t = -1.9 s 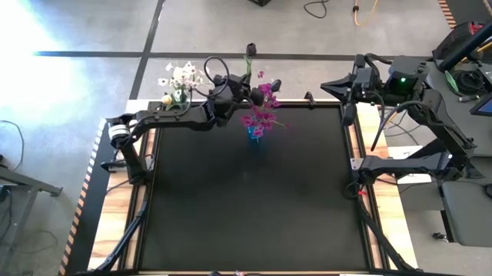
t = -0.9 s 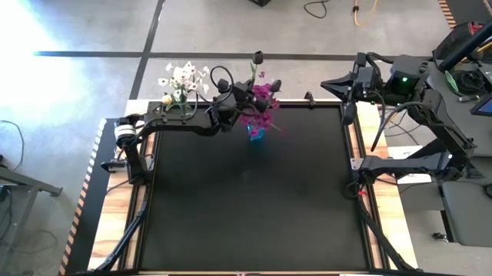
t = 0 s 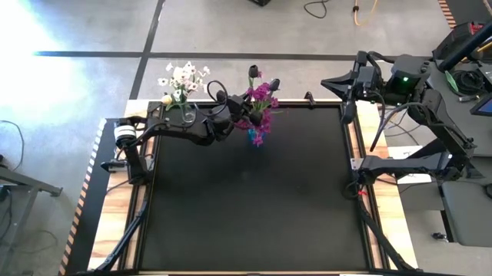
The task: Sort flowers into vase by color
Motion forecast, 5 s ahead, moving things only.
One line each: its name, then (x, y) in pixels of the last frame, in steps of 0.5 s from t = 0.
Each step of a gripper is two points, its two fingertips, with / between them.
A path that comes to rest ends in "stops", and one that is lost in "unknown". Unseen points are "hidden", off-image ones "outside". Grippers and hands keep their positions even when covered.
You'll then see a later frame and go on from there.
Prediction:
black tulip: (253, 92) (244, 94) (235, 96) (226, 98) (224, 98) (224, 97) (224, 97) (224, 97) (225, 95) (228, 92) (235, 89)
robot's left gripper: (252, 91)/(253, 92) (246, 87)/(251, 90) (240, 84)/(245, 86) (237, 86)/(237, 87) (232, 110)/(233, 110) (226, 113)/(231, 109) (229, 106)/(234, 101) (225, 99)/(228, 94) (230, 95)/(232, 93) (236, 90)/(236, 90) (244, 90)/(244, 90)

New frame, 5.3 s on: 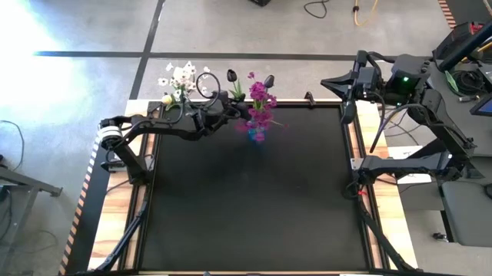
black tulip: (238, 91) (244, 95) (245, 96) (242, 101) (236, 106) (233, 108) (231, 109) (230, 106) (230, 99) (228, 100) (227, 103)
robot's left gripper: (245, 94)/(245, 94) (251, 99)/(251, 99) (254, 100)/(255, 101) (251, 105)/(254, 107) (244, 106)/(247, 109) (235, 111)/(239, 114) (234, 110)/(238, 113) (229, 115)/(232, 118) (226, 124)/(230, 128) (214, 127)/(217, 130) (219, 134)/(219, 134)
robot's right gripper: (322, 82)/(322, 82) (322, 82)/(322, 82) (322, 82)/(322, 82) (322, 81)/(322, 81) (322, 81)/(322, 81) (322, 81)/(322, 81) (322, 81)/(323, 81) (323, 80)/(323, 80) (323, 80)/(323, 80) (323, 82)/(323, 82) (307, 108)/(307, 108)

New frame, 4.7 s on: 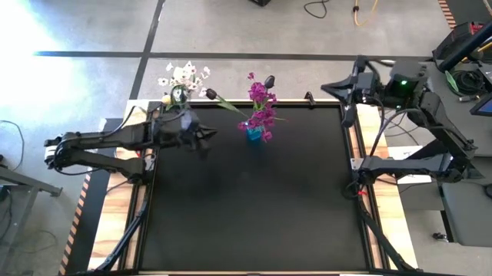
robot's left gripper: (217, 131)/(217, 131) (217, 137)/(217, 137) (207, 141)/(207, 141) (200, 142)/(200, 142) (193, 144)/(193, 144) (193, 142)/(193, 142) (194, 141)/(194, 141) (196, 143)/(196, 143) stops
robot's right gripper: (321, 86)/(321, 86) (307, 115)/(307, 115) (300, 133)/(300, 133) (299, 148)/(299, 148) (304, 156)/(304, 156) (311, 154)/(311, 154) (313, 142)/(313, 142) stops

